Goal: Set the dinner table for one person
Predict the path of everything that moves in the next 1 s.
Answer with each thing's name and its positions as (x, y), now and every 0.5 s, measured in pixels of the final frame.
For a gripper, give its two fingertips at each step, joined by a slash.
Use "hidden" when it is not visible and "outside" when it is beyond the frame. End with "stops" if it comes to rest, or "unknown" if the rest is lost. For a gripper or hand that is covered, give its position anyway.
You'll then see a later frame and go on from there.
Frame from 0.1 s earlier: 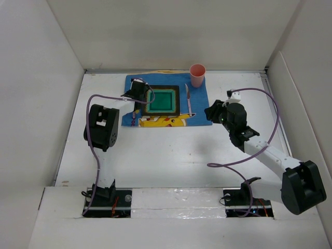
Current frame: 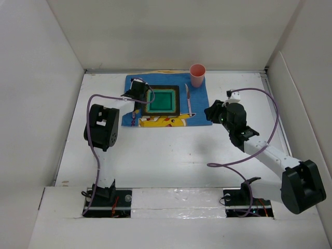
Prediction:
robot's left gripper: (132, 105)/(134, 105) (130, 103)/(137, 104) (123, 78)/(138, 73)

